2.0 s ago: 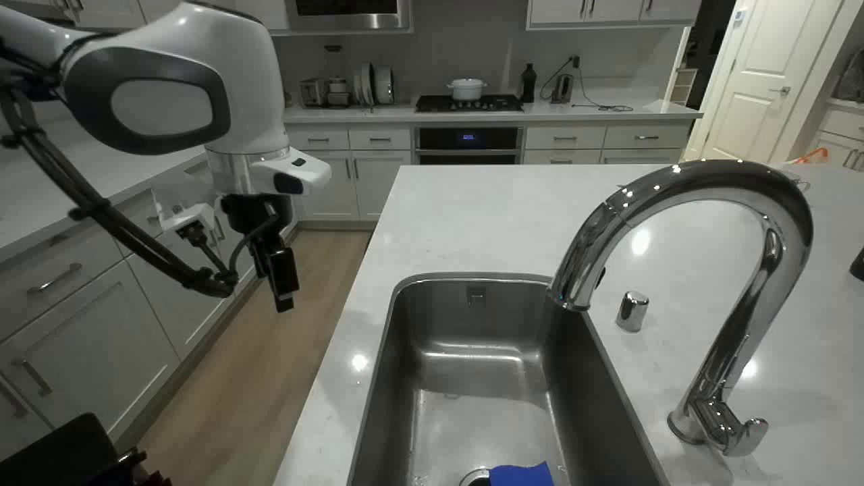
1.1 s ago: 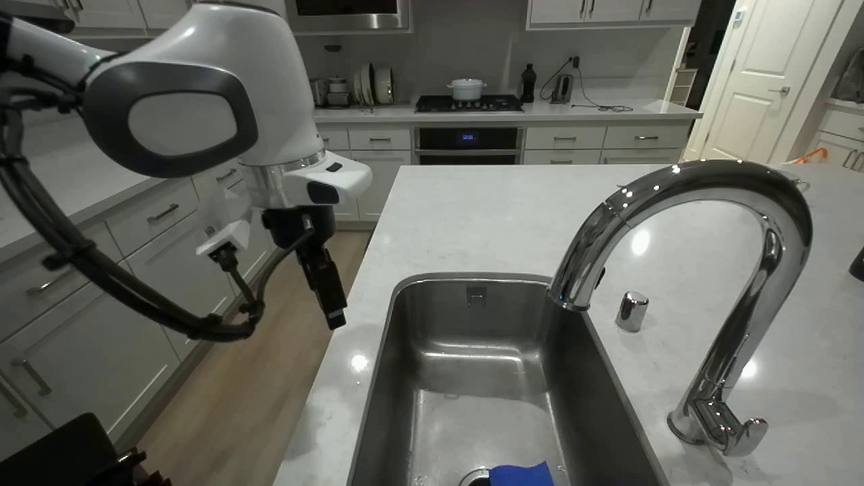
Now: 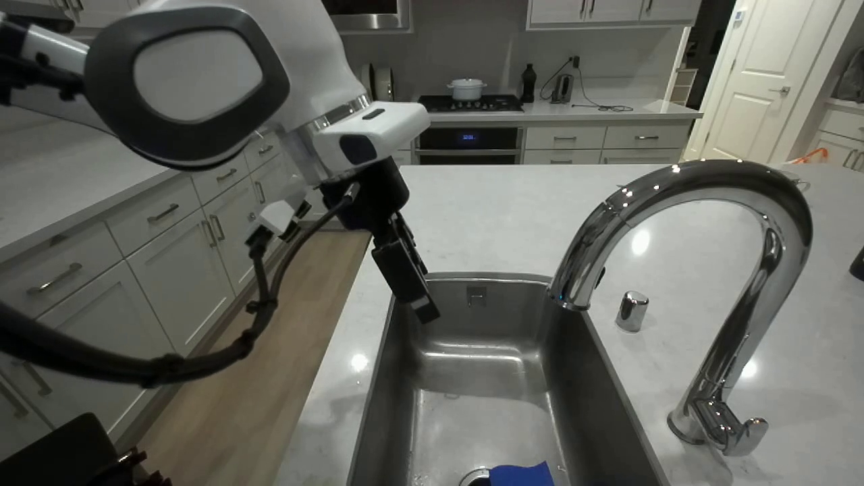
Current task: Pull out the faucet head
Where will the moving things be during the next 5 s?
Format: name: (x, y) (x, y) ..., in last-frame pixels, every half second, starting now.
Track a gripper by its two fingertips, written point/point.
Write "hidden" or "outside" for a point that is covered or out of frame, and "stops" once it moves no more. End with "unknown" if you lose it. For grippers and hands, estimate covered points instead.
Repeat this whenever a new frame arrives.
chrome faucet spray head: (582, 261) (582, 261) (582, 261) (584, 261) (585, 261) (585, 261) (585, 261) (585, 261) (585, 261) (584, 268) (575, 297)
gripper: (433, 315)/(421, 276) (485, 306)/(473, 270) (518, 302)/(507, 267) (545, 297)/(527, 263) (555, 282)/(534, 250) (566, 287)/(543, 255) (588, 292)/(561, 257) (593, 289)/(573, 262) (591, 281)/(577, 264) (591, 282)/(578, 266) (584, 322)/(572, 304)

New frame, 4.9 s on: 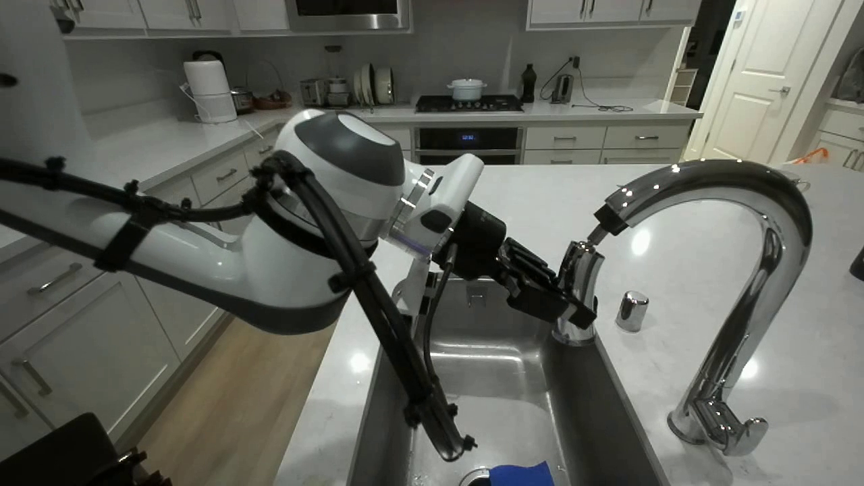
chrome faucet spray head: (578, 293) (554, 325) (531, 357) (517, 381) (546, 377) (575, 373) (569, 357) (552, 347) (558, 349) stops
gripper: (586, 316)/(574, 298) (568, 349)/(558, 329) (535, 379)/(529, 357) (510, 405)/(505, 382) (500, 412)/(496, 389) (495, 435)/(489, 399) (487, 445)/(479, 396) (470, 435)/(460, 389) (441, 385)/(429, 344) (407, 343)/(395, 307) (403, 339)/(392, 303)

